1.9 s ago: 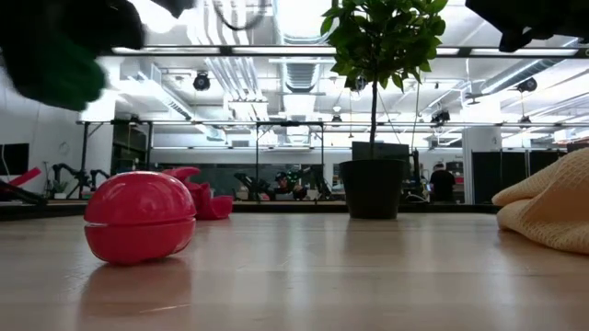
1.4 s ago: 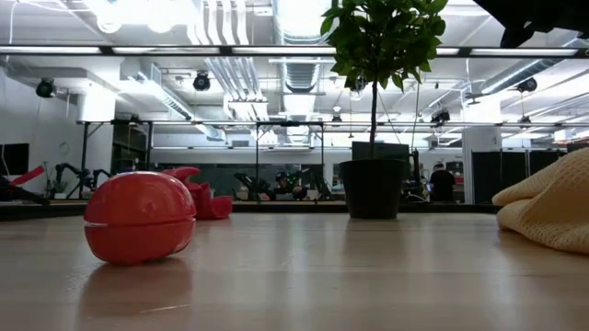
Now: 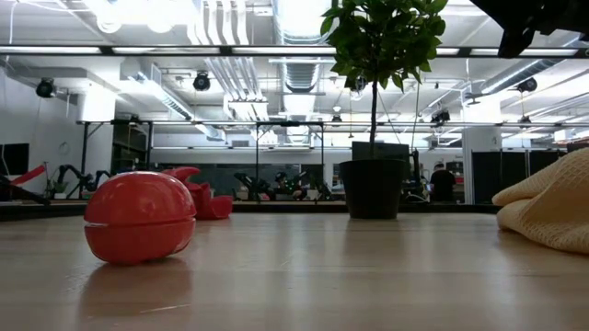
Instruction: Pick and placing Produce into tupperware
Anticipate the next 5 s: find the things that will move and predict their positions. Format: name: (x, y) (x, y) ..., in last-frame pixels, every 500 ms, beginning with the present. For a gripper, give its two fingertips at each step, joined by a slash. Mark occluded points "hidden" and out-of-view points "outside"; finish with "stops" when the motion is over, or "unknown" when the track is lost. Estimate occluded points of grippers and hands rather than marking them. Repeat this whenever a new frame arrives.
red toy tomato: (140, 218) (140, 218) (140, 218) (140, 218) (140, 218) (140, 218) (140, 218) (140, 218) (151, 216) (134, 172) (111, 117)
robot's left gripper: outside outside (47, 119)/outside (124, 138)/(59, 105) (164, 159)/(96, 114) (192, 187)/(138, 159) (181, 222)/(120, 211) (183, 243)/(121, 240) (177, 248)/(126, 249) (174, 248)/(138, 250) (167, 180)/(131, 167)

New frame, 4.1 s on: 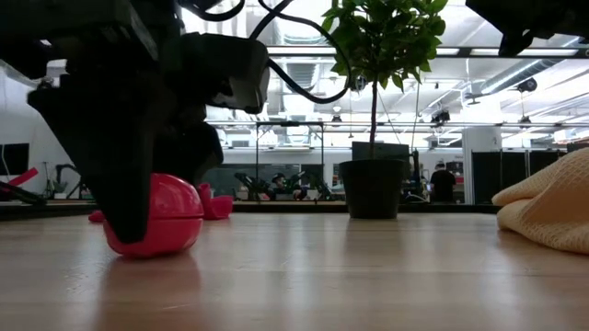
red toy tomato: (153, 215) (129, 161) (106, 106) hidden hidden hidden hidden hidden hidden hidden hidden
robot's left gripper: (176, 248)/(130, 250) (175, 244)/(137, 246) (151, 157)/(111, 138) outside outside outside (82, 102)/(38, 84) outside outside (316, 10)/(315, 4) outside

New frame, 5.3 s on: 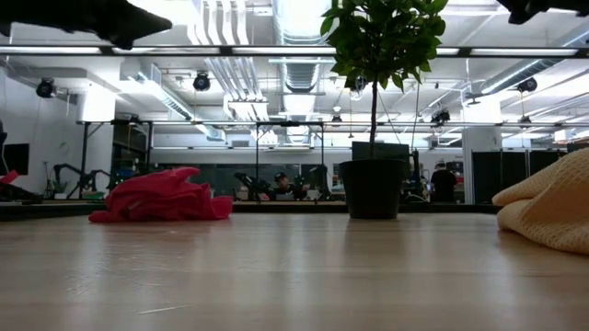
robot's left gripper: (177, 27)/(177, 27) (156, 71)/(156, 71) (150, 83)/(150, 83) (150, 94)/(150, 94) (150, 89)/(150, 89) (151, 91)/(151, 91) (150, 91)/(150, 91) (151, 92)/(151, 92) (148, 93)/(148, 93) (145, 93)/(145, 93) (146, 88)/(146, 88)
robot's right gripper: outside outside outside (459, 3)/(460, 5) outside (453, 46)/(453, 46) (456, 58)/(456, 58) (473, 55)/(473, 55) (479, 75)/(479, 75) (474, 80)/(474, 80) (474, 75)/(474, 75)

